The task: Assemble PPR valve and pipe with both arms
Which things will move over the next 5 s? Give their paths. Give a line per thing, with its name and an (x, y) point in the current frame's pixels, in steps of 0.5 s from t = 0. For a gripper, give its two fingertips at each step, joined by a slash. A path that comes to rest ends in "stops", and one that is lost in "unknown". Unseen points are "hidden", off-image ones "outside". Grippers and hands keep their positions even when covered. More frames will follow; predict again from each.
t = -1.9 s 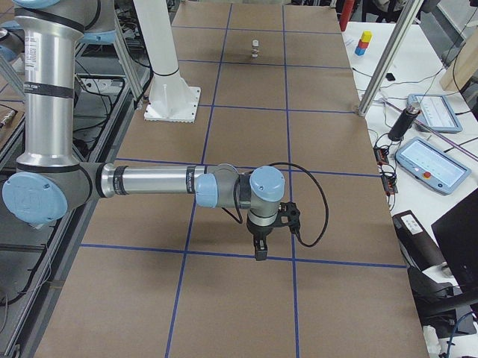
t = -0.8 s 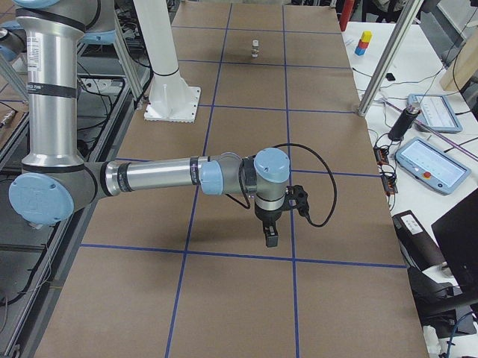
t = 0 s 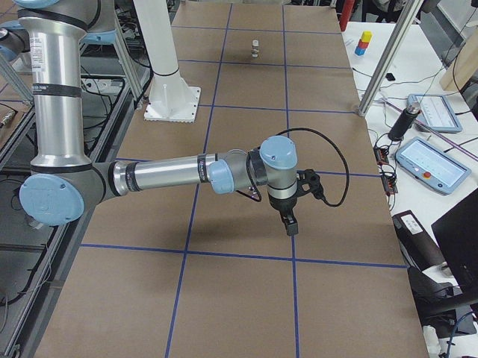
white PPR valve: (255, 48) (255, 48) (255, 48) (255, 48) (255, 48) (255, 48) (255, 48) (255, 49) (256, 49) (258, 56) (262, 72)
robot's left gripper: outside (287, 11)/(282, 17) (271, 32)/(268, 37) (262, 37)/(259, 43) (260, 40)/(257, 47) (259, 43)/(257, 47) (259, 43)/(256, 48) (258, 44)/(256, 48) (258, 45)/(256, 47) (263, 47)/(261, 50) (270, 59)/(268, 62)

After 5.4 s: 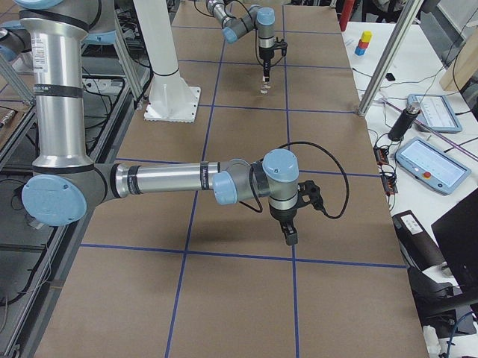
white PPR valve: (265, 85) (265, 91) (264, 96) (264, 102) stops
robot's left gripper: (268, 79)/(268, 82) (268, 90)/(267, 94) (268, 94)/(267, 98) (268, 93)/(268, 99) (269, 84)/(267, 94) (268, 50)/(262, 60) (279, 7)/(272, 16) outside stops
robot's right gripper: (281, 218)/(290, 242) (280, 217)/(290, 241) (280, 217)/(290, 241) (280, 217)/(290, 241) (280, 216)/(290, 240) (283, 198)/(289, 220) (272, 178)/(276, 198) (256, 172)/(261, 190) (249, 177)/(253, 194) (248, 185)/(252, 197) (251, 183)/(255, 194)

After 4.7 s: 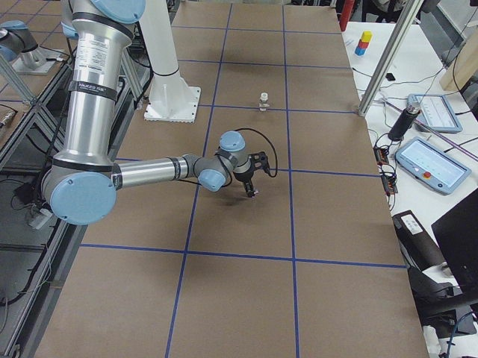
short metal pipe fitting: (253, 195) (253, 195) (253, 195) (253, 195) (253, 195) (253, 195) (257, 186) (260, 177) (267, 160) (277, 132) (273, 106)
robot's right gripper: (249, 184)/(253, 196) (253, 184)/(257, 195) (254, 184)/(258, 195) (253, 186)/(256, 197) (252, 186)/(256, 196) (252, 187)/(255, 195) (253, 187)/(255, 192) (256, 175)/(258, 181) (269, 156)/(271, 161) (279, 127)/(280, 132) (275, 97)/(274, 101)

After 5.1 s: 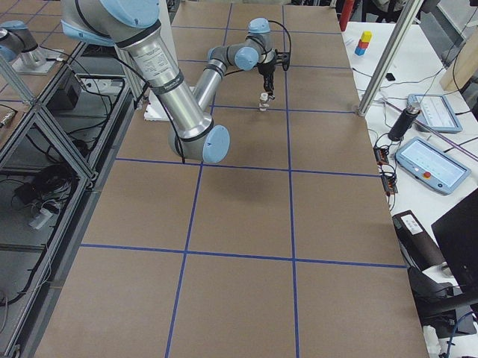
short metal pipe fitting: (271, 98) (269, 94) (267, 91) stops
robot's right gripper: (271, 91)/(271, 95) (265, 86)/(264, 90) (265, 85)/(263, 88) (266, 84)/(265, 87) (267, 84)/(266, 88) (267, 87)/(266, 90) stops

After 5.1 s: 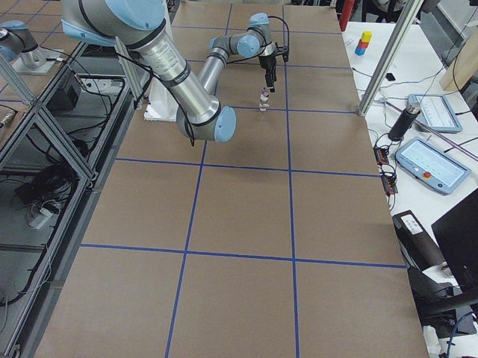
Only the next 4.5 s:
robot's right gripper: (275, 83)/(273, 93) (298, 89)/(300, 102) (312, 124)/(321, 139) (301, 177)/(312, 197) (271, 226)/(278, 250) (253, 245)/(257, 271) (242, 258)/(244, 285) (237, 265)/(238, 292) stops

